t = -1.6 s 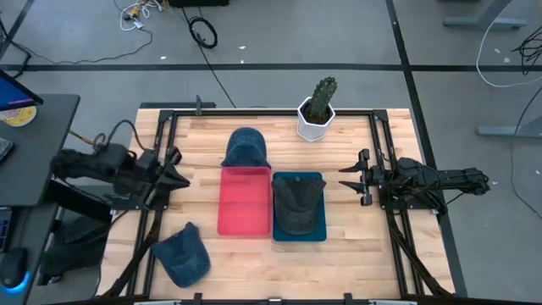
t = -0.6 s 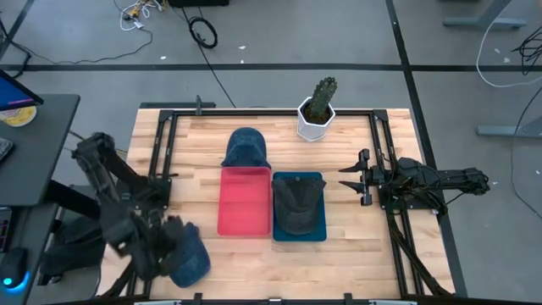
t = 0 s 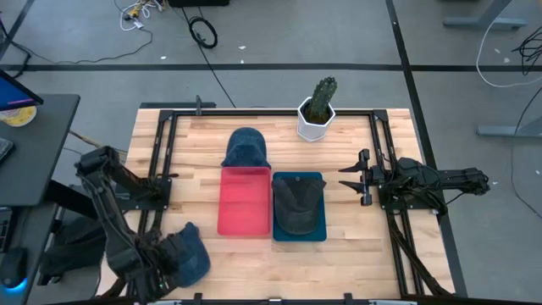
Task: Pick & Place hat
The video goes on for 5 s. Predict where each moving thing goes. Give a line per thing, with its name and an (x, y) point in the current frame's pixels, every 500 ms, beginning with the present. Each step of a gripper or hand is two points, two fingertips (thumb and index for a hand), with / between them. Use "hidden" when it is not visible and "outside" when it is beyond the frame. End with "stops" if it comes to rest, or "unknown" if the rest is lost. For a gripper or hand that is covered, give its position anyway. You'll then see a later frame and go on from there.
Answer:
blue denim cap: (182, 256) (182, 256) (184, 258) (197, 270) (227, 241) (249, 204) (247, 209) stops
robot's left gripper: (172, 255)/(177, 266) (176, 253)/(182, 266) (180, 266)/(184, 274) (193, 281)/(193, 281) (218, 250)/(218, 250) (240, 214)/(240, 214) (241, 219)/(241, 220) (237, 210)/(235, 220) (242, 172)/(240, 184) (247, 142)/(248, 153) (247, 142)/(248, 152)

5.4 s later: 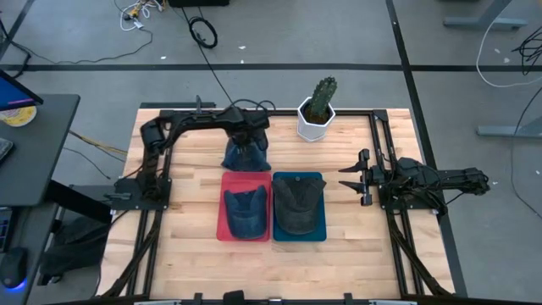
blue denim cap: (246, 150) (236, 145) (231, 164) (242, 196) (247, 200) stops
robot's left gripper: (243, 141)/(244, 150) (232, 140)/(232, 140) (226, 155)/(226, 156) (236, 191)/(236, 191) (244, 194)/(244, 194) (244, 196)/(244, 197) (244, 188)/(245, 197) (254, 185)/(256, 197) (250, 187)/(252, 200) (244, 183)/(244, 196) (236, 175)/(236, 189)

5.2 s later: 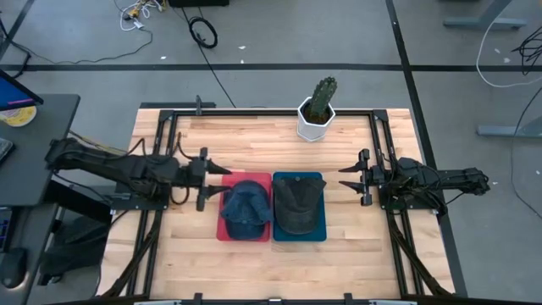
robot's left gripper: (231, 173)/(231, 187) (210, 167)/(209, 181) (204, 168)/(202, 180) (210, 175)/(209, 187) (213, 179)/(212, 191) stops

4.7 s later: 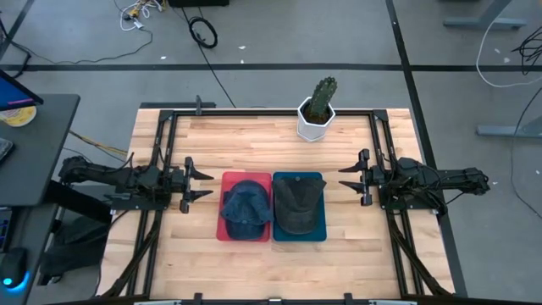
human hand: outside outside outside (0, 269)/(7, 252) (0, 261)/(10, 250) (1, 256)/(15, 248) stops

